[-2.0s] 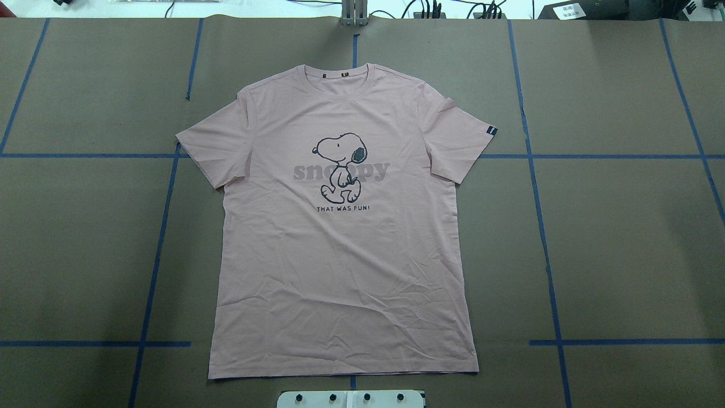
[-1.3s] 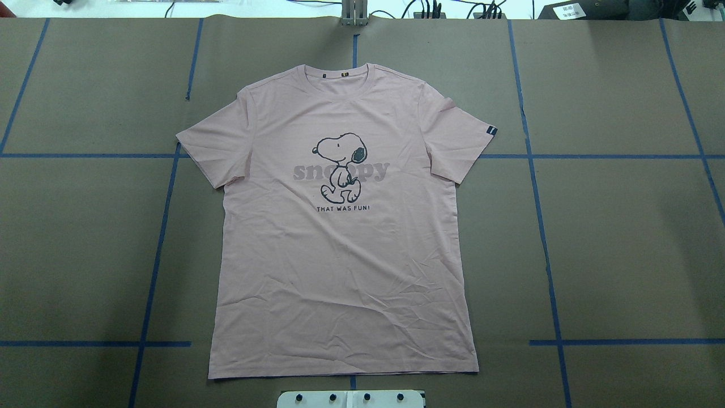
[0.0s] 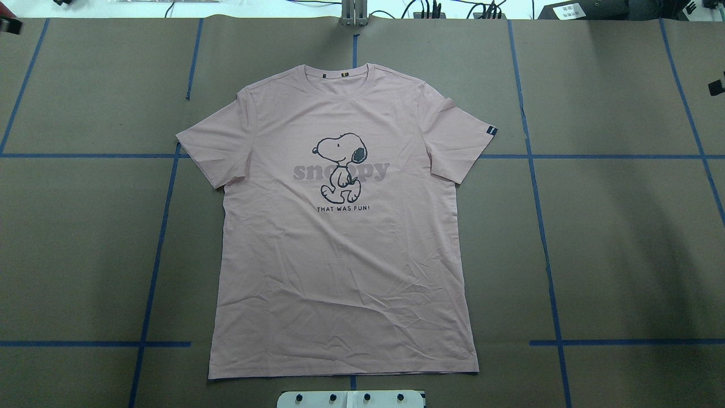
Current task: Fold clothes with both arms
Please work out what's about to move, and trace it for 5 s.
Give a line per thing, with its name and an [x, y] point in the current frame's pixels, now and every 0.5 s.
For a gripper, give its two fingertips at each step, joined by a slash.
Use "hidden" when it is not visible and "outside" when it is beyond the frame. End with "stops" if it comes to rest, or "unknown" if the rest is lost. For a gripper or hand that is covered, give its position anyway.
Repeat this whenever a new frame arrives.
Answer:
robot's left gripper: outside/[29, 33] [140, 66]/[173, 80] [160, 77]/[192, 88] [159, 78]/[194, 90] [160, 78]/[195, 90] [160, 78]/[195, 90] [160, 79]/[194, 92] stops
robot's right gripper: [707, 91]/outside [615, 92]/[658, 93] [516, 106]/[554, 112] [483, 110]/[514, 116] [478, 123]/[506, 127] [482, 127]/[504, 130] [486, 128]/[496, 129] [477, 120]/[478, 120] [428, 108]/[429, 108] [402, 109]/[406, 110] [401, 93]/[434, 101]

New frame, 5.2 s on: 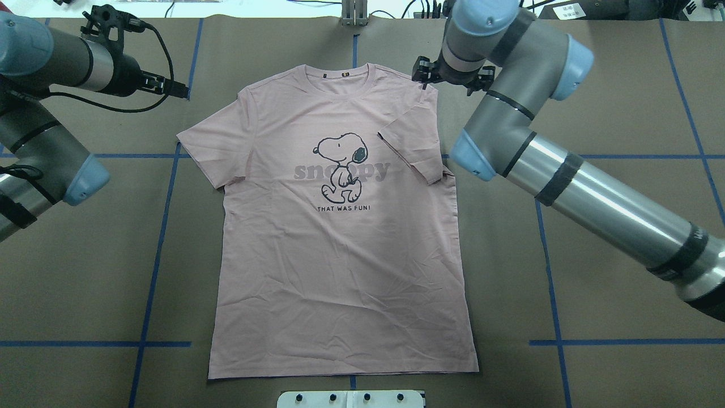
robot's left gripper: [154, 86]/[188, 95] [166, 108]/[192, 111] [173, 123]/[195, 125] [173, 129]/[194, 132] [179, 134]/[193, 136] [188, 135]/[190, 136] [203, 127]/[204, 127] [247, 133]/[248, 133] [277, 131]/[278, 131] [284, 125]/[287, 125] [263, 130]/[294, 136]
robot's right gripper: [428, 86]/[468, 92] [487, 86]/[526, 86] [491, 86]/[531, 86] [493, 87]/[532, 86] [493, 87]/[533, 86] [493, 86]/[533, 86] [493, 87]/[533, 86] [493, 87]/[533, 86] [492, 88]/[531, 88] [489, 89]/[529, 88] [463, 106]/[503, 108]

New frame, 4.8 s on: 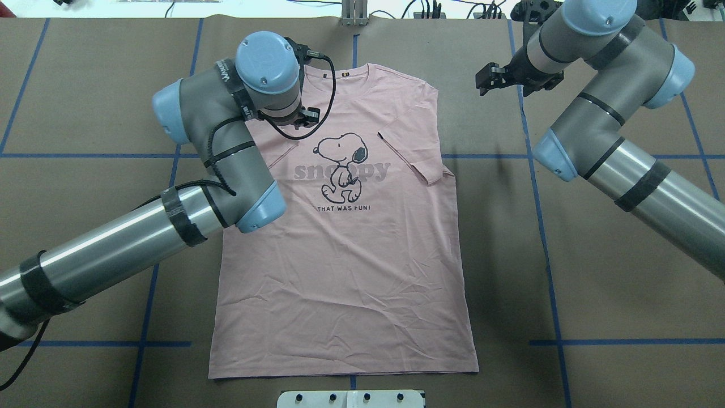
robot's left gripper: [278, 124]/[294, 127] [241, 143]/[284, 151] [225, 213]/[270, 215] [226, 290]/[261, 282] [223, 338]/[248, 330] [207, 355]/[233, 348] [205, 368]/[230, 361] [212, 369]/[225, 365] [214, 368]/[221, 366] stops
robot's right gripper: [480, 93]/[520, 94] [432, 140]/[473, 145] [413, 246]/[458, 256] [437, 311]/[476, 325] [443, 330]/[466, 341] stops

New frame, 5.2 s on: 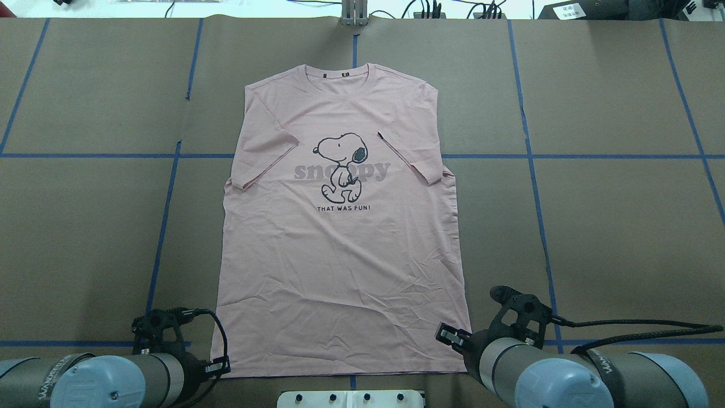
pink Snoopy T-shirt: [342, 229] [342, 229] [342, 229] [342, 229] [342, 229] [342, 229] [342, 229] [342, 229] [342, 229] [342, 230] [334, 272]
robot's left gripper: [210, 369]/[218, 367] [212, 368]/[213, 368] [213, 368]/[214, 368] [214, 369]/[215, 369] [214, 371]/[215, 370] [214, 371]/[215, 371] [214, 371]/[215, 371] [214, 372]/[215, 372] [217, 372]/[218, 372] [219, 375]/[220, 375] [201, 406]/[202, 405]
robot's right gripper: [444, 331]/[470, 344] [445, 332]/[471, 344] [450, 339]/[472, 349] [454, 349]/[473, 357] [456, 354]/[476, 362] [460, 357]/[480, 365] [460, 360]/[479, 368] [468, 362]/[468, 362] [466, 355]/[467, 355] [471, 349]/[472, 349] [495, 361]/[495, 362]

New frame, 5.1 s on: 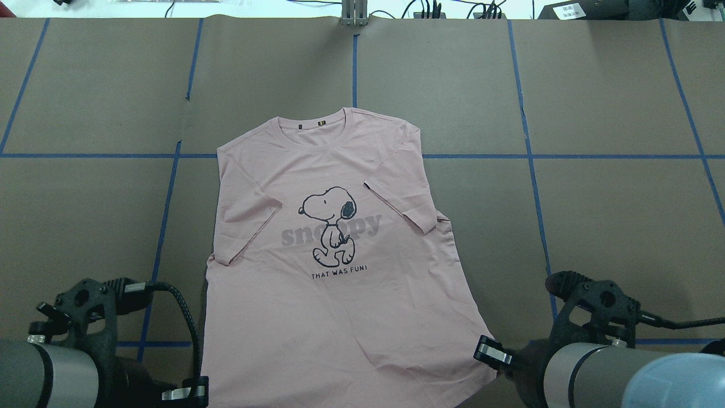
pink Snoopy T-shirt: [333, 278] [331, 250] [329, 226] [326, 207] [322, 201] [321, 201] [321, 201] [319, 201] [317, 201] stops
robot's left gripper: [201, 402]/[202, 402] [212, 334]/[213, 334] [206, 220]/[207, 220] [198, 146]/[199, 146] [189, 128]/[201, 130] [158, 123]/[199, 134] [173, 184]/[214, 187] [203, 244]/[228, 242] [207, 263]/[230, 262] [216, 269]/[216, 269] [198, 282]/[199, 282]
robot's right gripper: [497, 361]/[497, 361] [486, 321]/[486, 321] [435, 211]/[435, 212] [427, 142]/[427, 142] [407, 111]/[420, 116] [402, 98]/[440, 108] [421, 109]/[461, 118] [423, 111]/[464, 120] [426, 113]/[466, 122] stops

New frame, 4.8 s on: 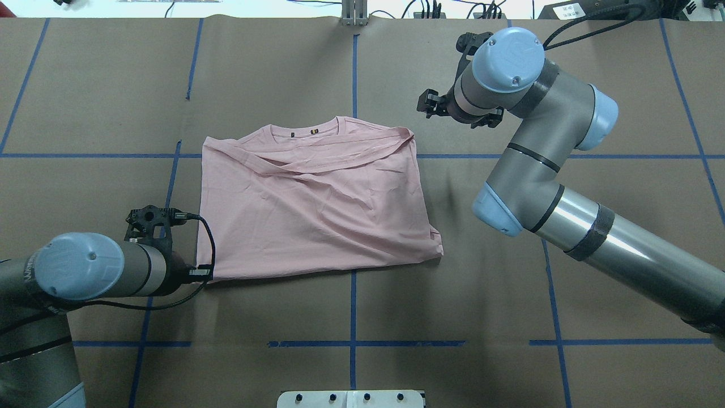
pink Snoopy T-shirt: [314, 202] [311, 205] [309, 207] [309, 207] [310, 204] [296, 181] [277, 154] [258, 140] [253, 136] stops
robot's left gripper: [202, 275]/[202, 275] [194, 286]/[206, 286] [186, 288]/[212, 288] [198, 289]/[204, 289] [198, 280]/[199, 280] [177, 189]/[178, 189] [183, 91]/[183, 91] [156, 62]/[157, 63] [129, 54]/[155, 71] [124, 49]/[159, 72] [125, 49]/[160, 72]
robot's right gripper: [430, 114]/[470, 124] [431, 115]/[471, 124] [430, 115]/[471, 124] [431, 117]/[472, 126] [432, 117]/[473, 126] [434, 118]/[475, 127] [433, 115]/[473, 124] [424, 114]/[463, 122] [397, 126]/[437, 132] [355, 137]/[395, 143] [326, 155]/[361, 161]

